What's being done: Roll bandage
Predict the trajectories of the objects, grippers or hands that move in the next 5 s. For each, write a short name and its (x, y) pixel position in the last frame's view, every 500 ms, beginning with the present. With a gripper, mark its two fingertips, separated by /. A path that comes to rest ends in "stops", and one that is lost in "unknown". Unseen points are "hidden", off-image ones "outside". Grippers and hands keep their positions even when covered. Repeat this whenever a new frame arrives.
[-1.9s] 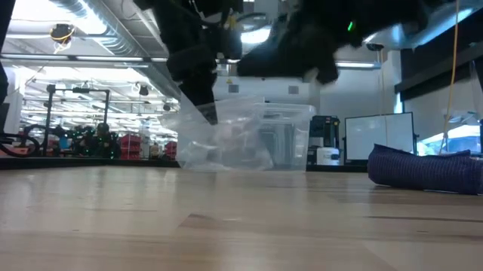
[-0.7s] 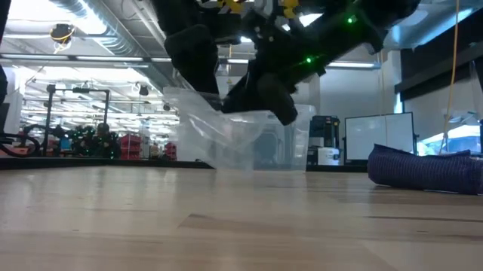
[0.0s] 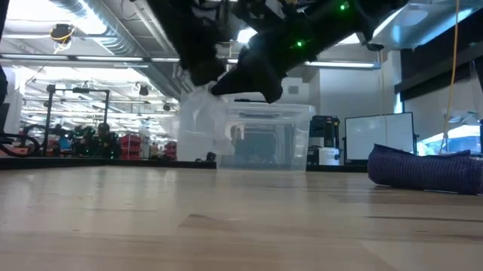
clear plastic zip bag: (205, 122) (212, 146) (235, 142) (233, 141) stops
purple bandage roll: (428, 170) (428, 170) (428, 170) (428, 170) (428, 170) (428, 170) (424, 170) (417, 170) (407, 170) (399, 170) (388, 169)
robot's left gripper: (219, 96)/(219, 96) (209, 125)/(209, 125) (238, 113)/(238, 113) (236, 116)/(236, 116) stops
robot's right gripper: (216, 92)/(217, 91) (241, 152)/(241, 152) (237, 153)/(237, 153) (241, 146)/(242, 142) (295, 86)/(290, 92) (430, 145)/(419, 144) (473, 133)/(464, 132) (468, 165)/(464, 168) (460, 158)/(458, 160) (414, 169)/(421, 168) (410, 170)/(415, 169)

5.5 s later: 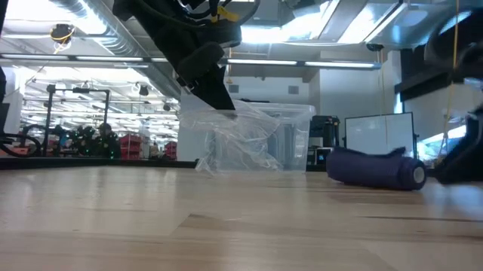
clear plastic zip bag: (232, 139) (232, 139) (232, 139) (234, 138) (240, 133) (246, 129) (245, 120) (241, 106) (236, 108) (237, 114) (248, 118)
purple bandage roll: (376, 169) (380, 169) (379, 169) (370, 163) (332, 137) (294, 110) (278, 110) (263, 112) (253, 114) (252, 118) (264, 124)
robot's left gripper: (235, 116)/(235, 116) (234, 117)/(235, 117) (235, 117)/(235, 117) (236, 116)/(236, 116) (249, 104)/(249, 104) (250, 103)/(250, 103) (259, 94)/(259, 94) (266, 83)/(266, 82) (276, 62)/(276, 62) (260, 87)/(260, 87) (255, 92)/(255, 92)
robot's right gripper: (440, 181)/(439, 171) (379, 153)/(391, 149) (387, 173)/(396, 169) (390, 162)/(391, 159) (319, 61)/(320, 58) (298, 93)/(299, 91) (293, 111)/(296, 111) (269, 111)/(274, 112) (253, 108)/(259, 109) (262, 71)/(272, 84) (332, 67)/(321, 70)

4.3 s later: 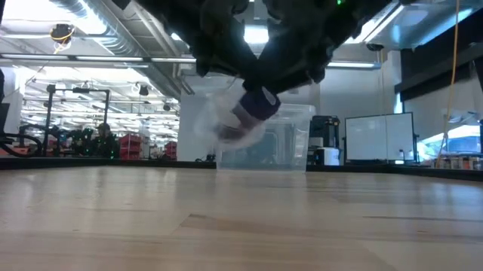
clear plastic zip bag: (232, 112) (243, 116) (254, 120) (264, 118) (273, 114) (282, 117) (292, 121) (293, 124) stops
purple bandage roll: (248, 115) (259, 121) (271, 127) (278, 126) (284, 123) (292, 132) (300, 141) (298, 145) stops
robot's left gripper: (265, 80)/(265, 80) (260, 85)/(260, 85) (268, 70)/(269, 70) (272, 65)/(272, 64) (263, 76)/(263, 75) (264, 73)/(264, 73) (260, 85)/(263, 78) (205, 50)/(203, 39) (209, 113)/(209, 108) (215, 123)/(215, 121) (226, 134)/(227, 132)
robot's right gripper: (247, 89)/(258, 97) (318, 39)/(309, 51) (325, 80)/(311, 84) (315, 75)/(304, 77) (312, 54)/(311, 55) (329, 70)/(328, 70) (327, 71)/(327, 71) (319, 73)/(319, 73) (317, 75)/(317, 76) stops

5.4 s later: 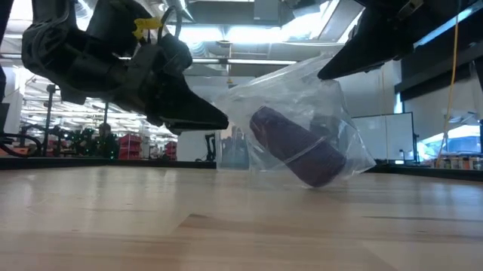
clear plastic zip bag: (295, 125) (297, 126) (297, 125) (297, 124) (298, 123) (300, 126) (311, 129) (318, 129) (321, 128) (321, 131) (325, 131)
purple bandage roll: (298, 147) (299, 149) (299, 149) (300, 148) (302, 148) (303, 149) (312, 150) (316, 149) stops
robot's left gripper: (228, 126)/(227, 122) (226, 123)/(225, 119) (227, 119)/(227, 118) (229, 112)/(229, 112) (231, 100)/(231, 100) (231, 101)/(231, 101) (231, 104)/(231, 104) (234, 97)/(234, 96) (253, 90)/(254, 84) (255, 89)/(255, 89) (243, 91)/(243, 91)
robot's right gripper: (320, 78)/(320, 78) (321, 79)/(321, 79) (320, 78)/(320, 79) (334, 26)/(330, 34) (239, 59)/(238, 67) (229, 90)/(228, 93) (242, 92)/(242, 93) (260, 82)/(260, 83) (260, 83)/(259, 84) (259, 83)/(259, 84) (286, 98)/(285, 99)

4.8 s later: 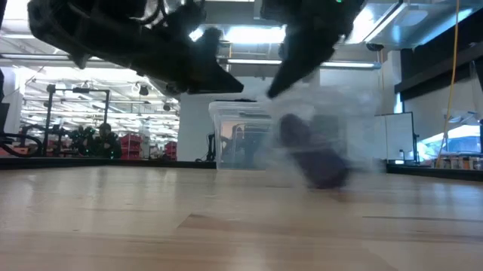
clear plastic zip bag: (322, 134) (328, 128) (316, 123) (304, 119) (298, 122) (310, 131) (300, 131) (290, 131) (288, 127) (278, 119) (252, 120)
purple bandage roll: (314, 151) (323, 150) (309, 143) (296, 139) (289, 140) (309, 148) (300, 146) (291, 144) (289, 141) (276, 139) (253, 148)
robot's left gripper: (242, 89)/(242, 89) (251, 92)/(252, 92) (256, 90)/(261, 82) (265, 73)/(267, 67) (264, 65)/(264, 65) (260, 44)/(260, 44) (265, 52)/(267, 46) (269, 72)/(272, 66) (271, 66)/(271, 66) (276, 57)/(276, 57) (277, 49)/(277, 49)
robot's right gripper: (270, 93)/(270, 94) (280, 89)/(280, 90) (269, 72)/(269, 73) (254, 59)/(254, 60) (262, 64)/(262, 65) (293, 84)/(292, 85) (281, 78)/(281, 79) (281, 79)/(280, 79) (281, 78)/(280, 79) (288, 108)/(287, 109) (319, 106)/(317, 106)

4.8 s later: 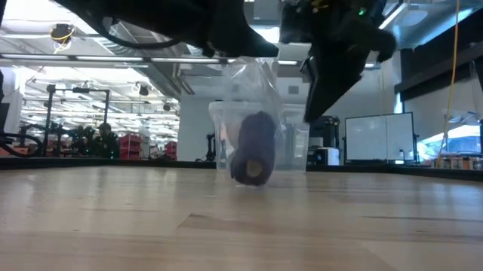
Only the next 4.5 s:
clear plastic zip bag: (254, 120) (250, 118) (250, 112) (255, 104) (260, 99) (264, 95) (267, 92) (276, 78) (288, 86) (282, 119)
purple bandage roll: (254, 148) (252, 148) (254, 143) (258, 134) (258, 131) (257, 128) (258, 125) (270, 115) (283, 119) (278, 166)
robot's left gripper: (276, 51)/(276, 51) (277, 46)/(277, 46) (279, 44)/(279, 44) (286, 27)/(286, 26) (286, 24)/(286, 24) (288, 18)/(288, 18) (287, 20)/(287, 20) (289, 7)/(289, 7) (291, 5)/(291, 5) (284, 24)/(284, 24)
robot's right gripper: (307, 122)/(306, 122) (302, 69)/(299, 71) (301, 45)/(298, 52) (288, 28)/(284, 34) (285, 38)/(285, 38) (276, 86)/(276, 86) (289, 42)/(286, 47) (282, 25)/(279, 29) (279, 38)/(278, 39) (276, 69)/(276, 69)

